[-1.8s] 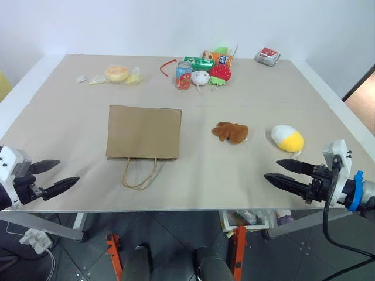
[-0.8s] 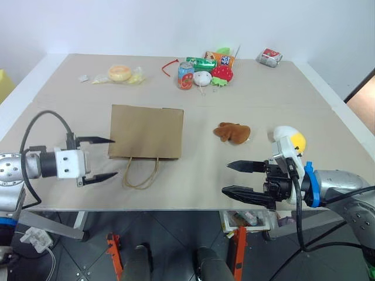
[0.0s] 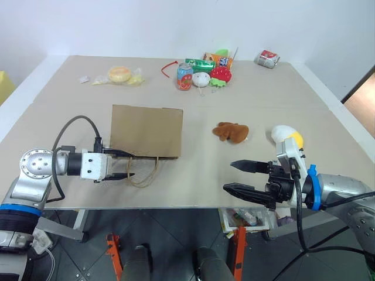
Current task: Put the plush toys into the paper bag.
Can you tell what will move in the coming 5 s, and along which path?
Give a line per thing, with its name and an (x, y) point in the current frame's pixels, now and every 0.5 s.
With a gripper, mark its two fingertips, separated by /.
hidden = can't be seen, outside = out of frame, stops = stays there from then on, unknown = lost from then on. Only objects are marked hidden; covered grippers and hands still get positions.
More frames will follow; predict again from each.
brown paper bag: (146, 132) (151, 131) (165, 129) (167, 130) (170, 130) stops
yellow and white plush toy: (288, 139) (288, 139) (288, 139) (288, 139) (288, 139) (288, 139) (288, 139) (288, 139) (288, 139) (288, 139) (257, 139)
left gripper: (135, 156)/(135, 174) (148, 152)/(146, 155) (175, 126)/(174, 129) (177, 112)/(177, 115) (178, 99)/(179, 102) (182, 95)/(183, 99) (185, 111)/(185, 114) (183, 113)/(183, 116) (181, 115)/(181, 117) (179, 115)/(179, 118) (178, 113)/(179, 116)
right gripper: (230, 164)/(223, 187) (231, 163)/(223, 185) (225, 155)/(222, 159) (205, 149)/(201, 154) (185, 143)/(180, 150) (174, 140)/(169, 148) (183, 141)/(181, 145) (222, 137)/(215, 141) (260, 133)/(248, 138) (289, 131)/(276, 139) (257, 132)/(248, 139)

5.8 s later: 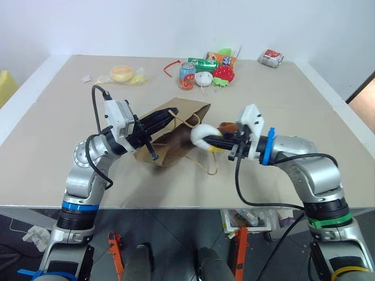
yellow and white plush toy: (207, 138) (179, 138) (167, 136) (169, 139) (169, 139) (170, 139) (170, 139) (169, 139) hidden (169, 138) (169, 138)
brown plush toy: (232, 132) (232, 132) (232, 132) (232, 132) (232, 132) (238, 131) (237, 136) (208, 153) (176, 145) (173, 148) (171, 150)
right gripper: (206, 135)/(202, 139) (178, 133)/(173, 138) (171, 125)/(166, 133) (196, 118)/(186, 132) (238, 117)/(224, 129) (238, 126)/(233, 132) (238, 132)/(233, 136) (210, 146)/(205, 152) (178, 135)/(174, 143) (185, 127)/(176, 143) (200, 140)/(189, 157)

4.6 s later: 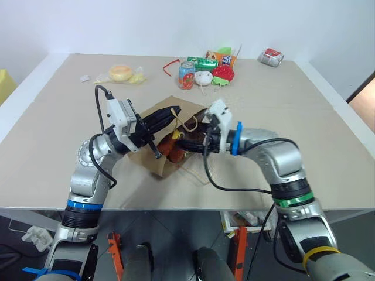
brown paper bag: (167, 135) (167, 135) (167, 135) (173, 133) (187, 128) (195, 131) (202, 134) stops
yellow and white plush toy: (169, 138) (169, 138) (169, 138) (177, 136) (193, 129) (198, 129) (203, 129) stops
brown plush toy: (173, 149) (171, 150) (171, 150) (176, 144) (186, 132) (191, 133) (196, 134) stops
left gripper: (180, 107)/(180, 110) (180, 107)/(180, 110) (179, 107)/(180, 109) (180, 102)/(180, 104) (173, 81)/(175, 84) (169, 90)/(178, 92) (165, 98)/(179, 99) (161, 104)/(172, 110) (162, 138)/(169, 159) (160, 140)/(168, 163) (166, 133)/(177, 155)
right gripper: (186, 125)/(176, 143) (201, 144)/(190, 161) (206, 160)/(196, 173) (211, 145)/(206, 149) (223, 113)/(221, 115) (227, 110)/(221, 114) (232, 104)/(223, 110) (246, 91)/(239, 95) (273, 111)/(268, 122) (244, 158)/(242, 161) (211, 152)/(209, 154)

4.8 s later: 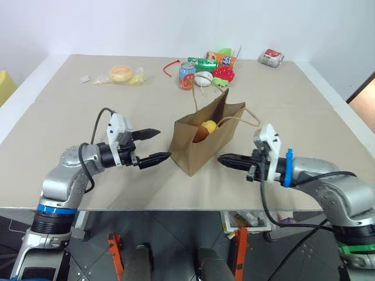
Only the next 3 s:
brown paper bag: (203, 134) (204, 134) (207, 133) (210, 133) (213, 136) (198, 151) (192, 156)
left gripper: (161, 132)/(171, 154) (175, 134)/(185, 156) (181, 135)/(189, 149) (188, 136)/(192, 143) (188, 137)/(190, 139) (168, 146)/(169, 148) (161, 151)/(162, 153)
right gripper: (219, 156)/(217, 159) (199, 145)/(197, 148) (195, 142)/(193, 144) (193, 138)/(191, 140) (221, 124)/(219, 126) (255, 128)/(253, 130) (266, 130)/(264, 132)

